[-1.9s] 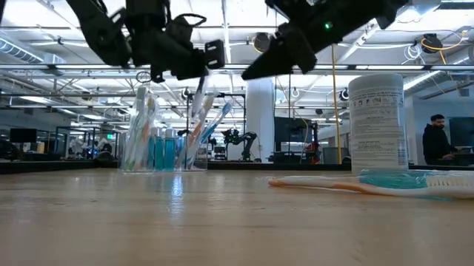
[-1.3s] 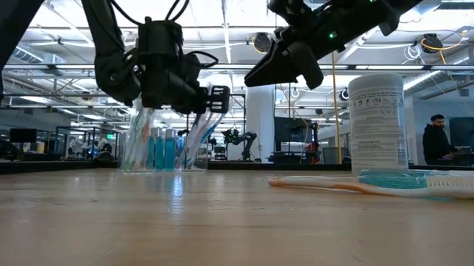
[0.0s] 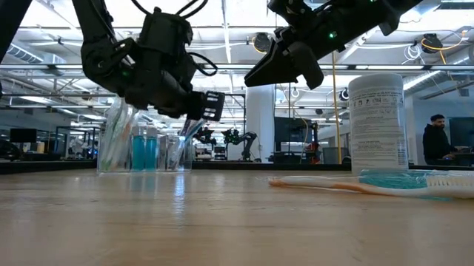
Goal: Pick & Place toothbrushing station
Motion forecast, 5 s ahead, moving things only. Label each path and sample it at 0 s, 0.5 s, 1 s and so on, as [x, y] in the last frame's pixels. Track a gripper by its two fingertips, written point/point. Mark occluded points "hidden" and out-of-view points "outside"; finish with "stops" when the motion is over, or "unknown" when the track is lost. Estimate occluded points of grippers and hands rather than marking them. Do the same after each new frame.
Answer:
robot's left gripper: [188, 110]/[198, 111] [179, 74]/[193, 74] [202, 75]/[213, 72] [197, 97]/[207, 96] [196, 85]/[206, 84] [192, 100]/[202, 99] [180, 60]/[190, 60] [216, 31]/[217, 19] [279, 57]/[280, 41] [374, 133]/[384, 132] [358, 183]/[364, 190]
robot's right gripper: [247, 83]/[247, 80] [247, 83]/[247, 80] [244, 76]/[244, 74] [244, 77]/[244, 74] [244, 77]/[244, 74] [244, 77]/[244, 74] [242, 75]/[243, 72] [250, 65]/[251, 65] [312, 55]/[309, 63] [329, 93]/[325, 97] [328, 92]/[324, 96]

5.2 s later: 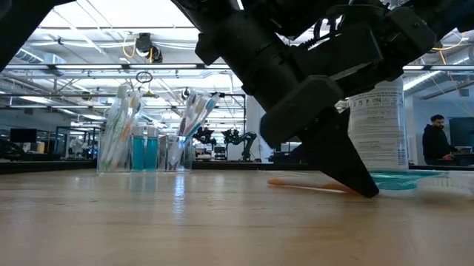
wrapped orange toothbrush: [372, 187] [283, 123] [154, 2] [142, 56] [130, 104] [124, 122] [120, 122] [120, 125] stops
robot's left gripper: [347, 192]/[348, 198] [295, 116]/[294, 116] outside [161, 37]/[161, 37] [145, 83]/[146, 83] [133, 99]/[133, 99] [121, 98]/[122, 98] [117, 122]/[118, 122] [118, 120]/[124, 120] [122, 93]/[134, 89] [122, 71]/[131, 65]
robot's right gripper: [328, 92]/[325, 97] [328, 91]/[324, 96] [327, 91]/[324, 96] [324, 86]/[321, 92] [321, 82]/[318, 88] [321, 82]/[318, 88] [321, 82]/[318, 88] [321, 82]/[318, 88] [321, 82]/[318, 88] [321, 82]/[318, 88] [371, 53]/[358, 75]

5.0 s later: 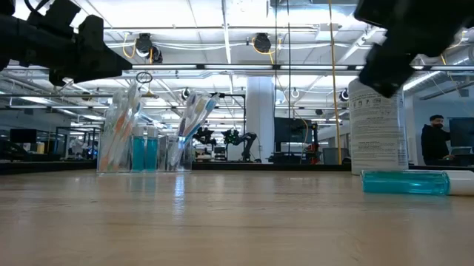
wrapped green toothbrush: hidden hidden hidden hidden hidden hidden hidden [319, 60] [249, 44] [249, 47] [244, 59]
robot's left gripper: [122, 71]/[131, 65] [121, 70]/[130, 62] [122, 69]/[131, 61] [122, 69]/[131, 61] [122, 69]/[131, 61] [122, 69]/[131, 61] [122, 70]/[131, 61] [122, 70]/[131, 61] [152, 33]/[150, 15] [204, 39]/[207, 24] [205, 33]/[207, 14]
robot's right gripper: [371, 53]/[358, 75] outside/[472, 120] outside [414, 169]/[419, 180] [415, 165]/[408, 170] [417, 183]/[412, 187] [379, 152]/[379, 153] [281, 12]/[281, 12] [213, 16]/[213, 16] [213, 22]/[213, 22] [213, 27]/[213, 27]

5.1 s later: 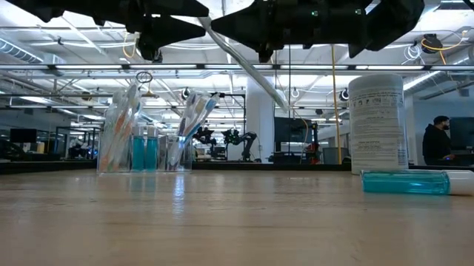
wrapped green toothbrush: [243, 61] [243, 62] [229, 73] [214, 77] [182, 71] [170, 96] [173, 127] [176, 128] [174, 126] [168, 126] [166, 126]
robot's left gripper: [205, 29]/[207, 10] [207, 32]/[210, 20] [208, 28]/[209, 26] [194, 40]/[195, 39] [161, 21]/[163, 20] [156, 53]/[157, 52] [169, 95]/[170, 95] [175, 100]/[181, 99] [169, 56]/[176, 50] [171, 48]/[177, 39] [172, 50]/[178, 41]
robot's right gripper: [213, 26]/[213, 26] [213, 28]/[213, 28] [214, 37]/[215, 39] [219, 58]/[224, 63] [237, 74]/[242, 77] [237, 75]/[243, 78] [237, 75]/[243, 78] [237, 72]/[242, 75] [304, 49]/[293, 56] [437, 143]/[417, 143] [458, 194]/[437, 191]

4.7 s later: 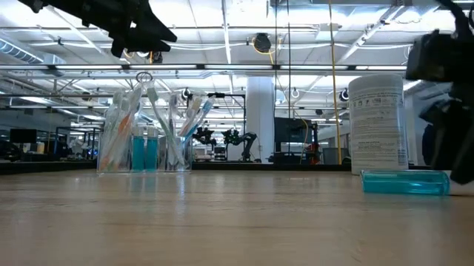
small blue mouthwash bottle: [419, 183] [407, 177] [366, 147] [283, 76] [262, 109] [255, 105] [248, 100] [242, 97] hidden hidden hidden
robot's left gripper: [171, 48]/[177, 39] [173, 51]/[179, 42] [198, 19]/outside [217, 50]/[216, 24] [248, 100]/[256, 83] [270, 107]/[276, 88] [268, 105]/[272, 96] [261, 94]/[264, 84] [265, 18]/[268, 7] outside outside
robot's right gripper: [461, 175]/[441, 173] [455, 194]/[436, 192] [399, 146]/[380, 143] [300, 89]/[289, 81] [284, 109]/[274, 101] [274, 101]/[266, 92] [275, 101]/[264, 90] [298, 105]/[292, 92] [267, 78]/[270, 70] [253, 1]/[253, 11] outside/[257, 0]

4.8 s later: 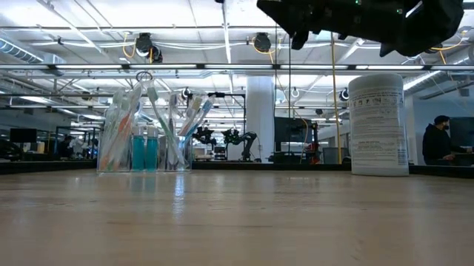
small blue mouthwash bottle: hidden hidden hidden hidden [267, 4] [264, 54] [253, 77] [253, 84] [255, 87] [233, 89] [178, 101]
robot's left gripper: outside outside outside outside outside outside [242, 50]/[244, 43] [253, 78]/[258, 69] [254, 75]/[256, 71] [235, 77]/[237, 73] [173, 55]/[176, 53]
robot's right gripper: outside outside/[258, 3] outside outside outside/[258, 0] [259, 72]/[259, 76] [253, 99]/[254, 100] [255, 106]/[256, 106] [256, 107]/[257, 108] stops

